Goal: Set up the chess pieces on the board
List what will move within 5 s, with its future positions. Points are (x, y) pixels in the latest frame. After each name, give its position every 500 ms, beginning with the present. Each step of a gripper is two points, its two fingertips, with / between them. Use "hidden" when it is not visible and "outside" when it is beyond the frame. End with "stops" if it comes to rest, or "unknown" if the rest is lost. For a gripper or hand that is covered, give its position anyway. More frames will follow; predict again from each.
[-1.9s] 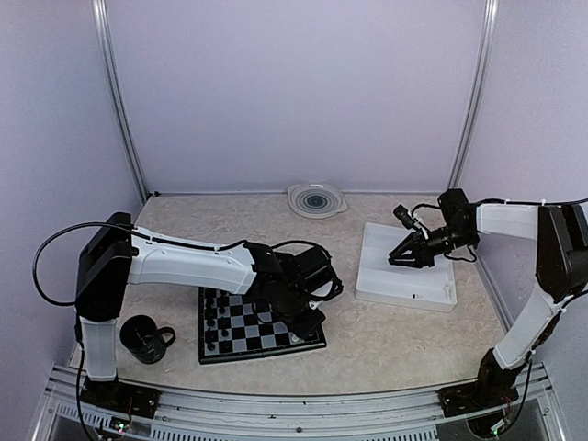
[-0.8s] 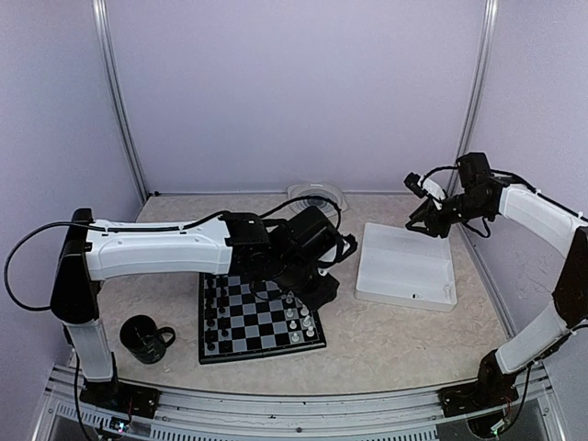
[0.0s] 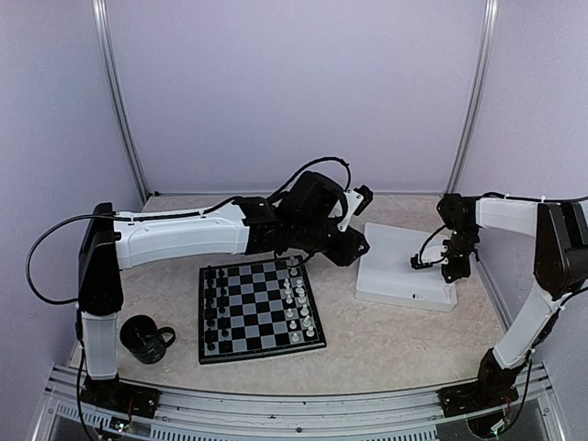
white chess knight: (448, 290) hidden hidden hidden hidden hidden (401, 289) hidden hidden hidden hidden
robot's left gripper: (354, 240)/(368, 250) (344, 248)/(357, 257) (344, 251)/(358, 259) (345, 252)/(359, 260) (346, 253)/(359, 260) (351, 248)/(364, 255) (352, 252)/(366, 259) stops
robot's right gripper: (449, 282)/(449, 275) (455, 301)/(453, 291) (430, 289)/(430, 279) (426, 304)/(425, 296) (409, 304)/(409, 297) (402, 295)/(402, 291) (411, 296)/(413, 289) (404, 295)/(406, 288) (389, 296)/(391, 289) (376, 291)/(377, 287) (370, 281)/(372, 279)

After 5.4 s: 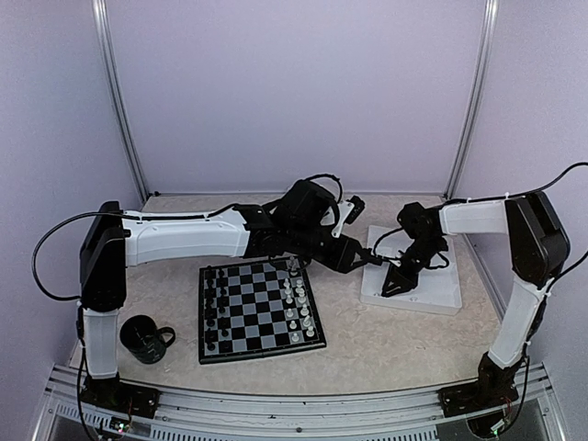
white plastic tray: (410, 269) (414, 283) stops
white chess knight: (379, 295) hidden hidden (414, 311) (415, 311) (418, 313) (414, 303) (400, 280) (387, 260) (381, 256) (369, 260)
white chess pawn: (413, 299) (418, 316) (418, 317) (418, 318) (418, 318) (418, 318) (418, 318) hidden hidden hidden hidden
robot's left gripper: (353, 255)/(367, 261) (345, 249)/(359, 254) (342, 247)/(357, 252) (341, 249)/(356, 254) (333, 259)/(348, 263) (333, 258)/(347, 262) (333, 257)/(348, 262) (339, 257)/(353, 261) (359, 264)/(371, 267) (371, 257)/(382, 260) (375, 259)/(379, 260)
robot's right gripper: (384, 296)/(386, 290) (384, 323)/(383, 315) (395, 309)/(396, 300) (412, 304)/(411, 294) (424, 305)/(420, 293) (425, 319)/(419, 308) (424, 316)/(420, 309) (410, 295)/(408, 289) (389, 259)/(388, 255) (382, 262)/(382, 258) (378, 266)/(377, 262)

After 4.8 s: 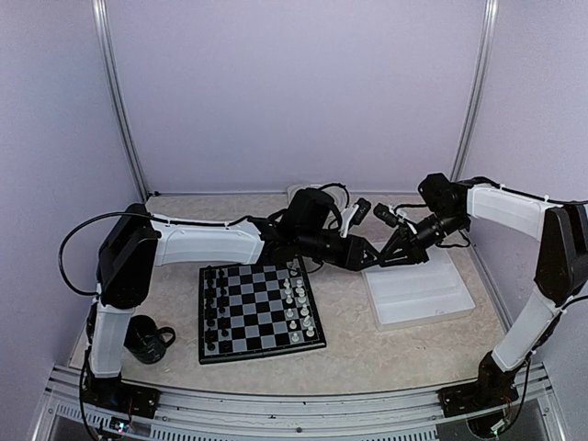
white chess knight: (379, 258) (354, 262) (326, 265) (298, 269) hidden hidden hidden hidden (293, 270) stops
robot's left gripper: (373, 258)/(382, 260) (375, 259)/(377, 259) (330, 258)/(333, 259) (302, 260)/(305, 261) (297, 268)/(299, 269) (297, 274)/(299, 275) (297, 275)/(299, 276) (295, 274)/(300, 277) (295, 260)/(305, 264) (322, 234)/(334, 241) (324, 240)/(336, 246)
robot's right gripper: (380, 264)/(379, 260) (378, 267)/(377, 262) (384, 278)/(384, 270) (382, 279)/(383, 271) (382, 279)/(383, 271) (381, 280)/(382, 272) (381, 280)/(382, 272) (381, 280)/(382, 272) (385, 250)/(387, 241) (422, 283)/(422, 273) (428, 313)/(426, 303)

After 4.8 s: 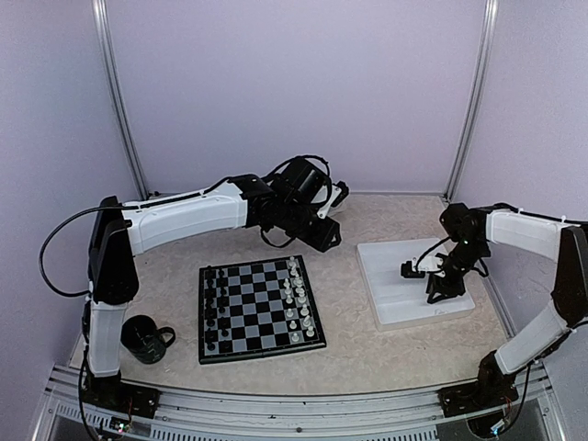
white plastic tray: (414, 283) (419, 295) (408, 278) (405, 273) stops
white chess pawn: hidden hidden hidden hidden (401, 300) (393, 300) (383, 299) (377, 295) (372, 290) (368, 287) (368, 287)
white chess pawn: (438, 312) hidden (427, 301) stops
robot's left gripper: (327, 236)/(339, 243) (321, 245)/(332, 252) (315, 247)/(327, 253) (313, 240)/(325, 246) (296, 221)/(317, 227) (296, 222)/(316, 228) (297, 226)/(317, 232) (297, 230)/(317, 236) stops
robot's right gripper: (430, 302)/(429, 292) (420, 338)/(412, 314) (393, 336)/(382, 304) (387, 281)/(384, 246) (407, 267)/(409, 256) (401, 296)/(404, 287) (387, 307)/(391, 298) (379, 300)/(383, 291) (377, 298)/(379, 288) (371, 300)/(372, 290) (370, 291)/(370, 280)

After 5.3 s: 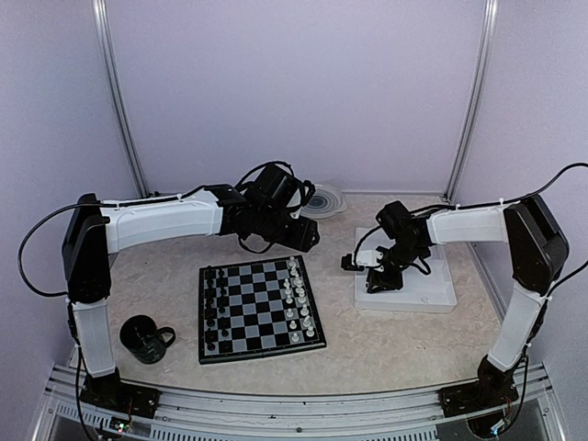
white chess pawn: (367, 287) hidden hidden hidden hidden hidden hidden hidden hidden (374, 262) (363, 252)
robot's left gripper: (298, 235)/(318, 240) (298, 235)/(318, 241) (298, 237)/(318, 242) (298, 238)/(317, 244) (297, 240)/(317, 245) (299, 240)/(318, 245) (299, 240)/(319, 245) (300, 240)/(319, 246) (300, 240)/(319, 246) (318, 238)/(336, 241) (347, 243)/(357, 238)
robot's right gripper: (369, 292)/(369, 281) (369, 296)/(368, 286) (370, 299)/(369, 288) (388, 297)/(389, 288) (390, 291)/(392, 282) (391, 294)/(393, 285) (383, 292)/(386, 283) (379, 291)/(383, 283) (384, 288)/(386, 284) (380, 272)/(382, 268) (364, 250)/(364, 245)

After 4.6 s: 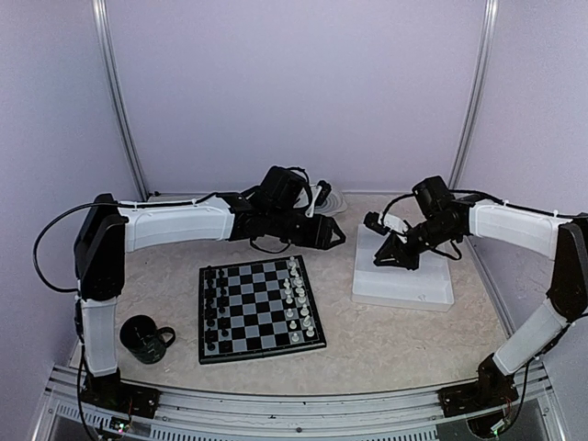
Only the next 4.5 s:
white chess pawn: (374, 262) (359, 248) (356, 246) (356, 246) hidden hidden hidden (283, 262) stops
robot's left gripper: (327, 238)/(343, 239) (350, 244)/(359, 239) (353, 245)/(360, 240) (354, 245)/(357, 243) (347, 247)/(348, 246) (288, 228)/(290, 228) (277, 252)/(278, 253) (284, 258)/(285, 259) (283, 261)/(284, 262) (277, 260)/(286, 264)
robot's right gripper: (376, 263)/(377, 259) (361, 251)/(361, 247) (357, 249)/(357, 245) (356, 250)/(357, 246) (356, 249)/(357, 238) (381, 266)/(384, 254) stops

